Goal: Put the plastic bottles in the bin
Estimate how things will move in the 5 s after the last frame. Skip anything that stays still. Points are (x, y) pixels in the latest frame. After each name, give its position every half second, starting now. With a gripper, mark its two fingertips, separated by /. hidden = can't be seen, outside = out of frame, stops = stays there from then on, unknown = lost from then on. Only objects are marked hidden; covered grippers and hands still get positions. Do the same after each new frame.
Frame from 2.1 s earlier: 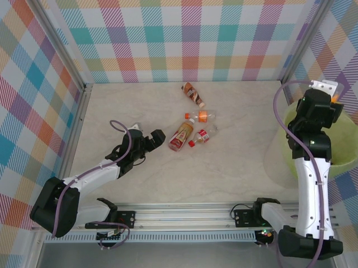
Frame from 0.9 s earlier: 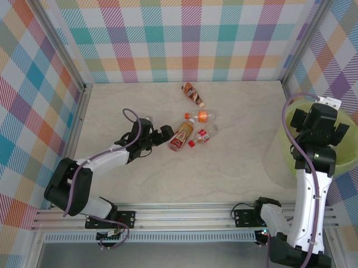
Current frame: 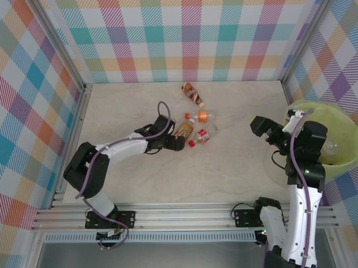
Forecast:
bottle with gold and red label: (181, 136) (183, 135) (184, 134) (185, 134) (186, 133) (190, 134) (188, 135) (188, 136) (193, 135) (199, 134) (227, 123)
robot's left gripper: (163, 139)/(181, 143) (165, 142)/(181, 148) (167, 142)/(178, 146) (162, 140)/(179, 146) (166, 138)/(182, 142) (173, 140)/(183, 145) (163, 153)/(175, 154) (175, 147)/(184, 148) (181, 146)/(188, 147) (184, 147)/(192, 148) (183, 143)/(194, 145)
robot's right gripper: (254, 118)/(269, 125) (253, 119)/(267, 126) (252, 120)/(266, 127) (250, 121)/(264, 128) (251, 123)/(266, 129) (251, 122)/(266, 129) (249, 124)/(262, 131) (211, 131)/(223, 137) (193, 128)/(205, 133) (198, 125)/(205, 128) (212, 120)/(223, 121)

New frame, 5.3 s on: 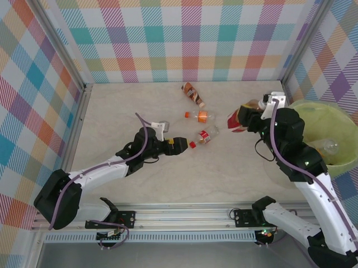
clear bottle with yellow and white label: (317, 149) hidden hidden hidden (326, 154) stops
bottle with gold and red label: (245, 116) hidden hidden (303, 127) hidden (305, 127) (305, 127) hidden hidden hidden hidden
clear cola bottle with red cap: (205, 136) (204, 136) (204, 136) (204, 136) (204, 136) (205, 135) (214, 129) (248, 117) (281, 105) hidden hidden
robot's left gripper: (174, 141)/(188, 141) (169, 140)/(183, 139) (167, 141)/(183, 141) (183, 141)/(199, 147) (190, 146)/(200, 151) (193, 148)/(197, 150) (200, 144)/(203, 145) (206, 144)/(209, 145) (195, 134)/(207, 142) (179, 132)/(194, 136) (173, 131)/(188, 134)
robot's right gripper: (243, 106)/(259, 106) (305, 94)/(325, 100) (307, 109)/(329, 115) (301, 107)/(330, 118) (260, 108)/(281, 116) (230, 114)/(246, 121) (220, 120)/(234, 131) (212, 118)/(224, 128) (243, 104)/(253, 108) (316, 102)/(334, 109) (278, 105)/(305, 111)

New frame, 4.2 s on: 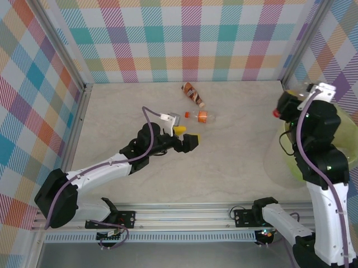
clear cola bottle with red cap: (295, 100) hidden hidden hidden (296, 140) stops
clear bottle with orange cap and label: (201, 116) (201, 116) (201, 116) (201, 116) (201, 117) (204, 112) (209, 105) (213, 100) hidden hidden hidden
robot's left gripper: (185, 128)/(199, 135) (178, 131)/(193, 135) (158, 131)/(175, 129) (136, 145)/(152, 136) (132, 150)/(146, 139) (130, 153)/(143, 142) (132, 155)/(146, 143) (136, 154)/(150, 142) stops
robot's right gripper: (288, 92)/(303, 97) (297, 113)/(323, 119) (237, 101)/(262, 100) (197, 118)/(211, 107) (194, 124)/(206, 113) (197, 128)/(205, 121) (203, 120)/(210, 115) (218, 104)/(227, 99) (296, 100)/(309, 103) (290, 109)/(313, 119) (233, 96)/(256, 96)

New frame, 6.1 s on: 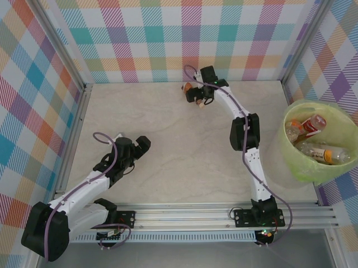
bottle with gold and red label: (307, 128) (307, 128) (307, 128) (307, 128) (307, 128) (307, 128) (308, 129) (312, 130) (315, 132) stops
brown bottle with cream cap: (192, 94) (192, 94) (191, 94) (197, 105) (200, 113) (218, 103) (256, 89) (279, 104) (301, 118) (314, 127) (314, 127)
robot's left gripper: (133, 152)/(146, 141) (131, 152)/(143, 140) (130, 154)/(142, 142) (128, 155)/(140, 143) (126, 158)/(139, 146) (125, 158)/(138, 146) (122, 153)/(136, 142) (91, 148)/(107, 133) (84, 152)/(101, 139) (104, 138)/(122, 132) (110, 136)/(129, 132)
robot's right gripper: (190, 97)/(205, 93) (186, 99)/(201, 98) (187, 97)/(198, 95) (194, 104)/(201, 103) (194, 116)/(206, 114) (199, 115)/(206, 114) (296, 77)/(310, 79) (291, 95)/(316, 100) (227, 128)/(245, 126) (230, 134)/(247, 133) (232, 134)/(249, 132)

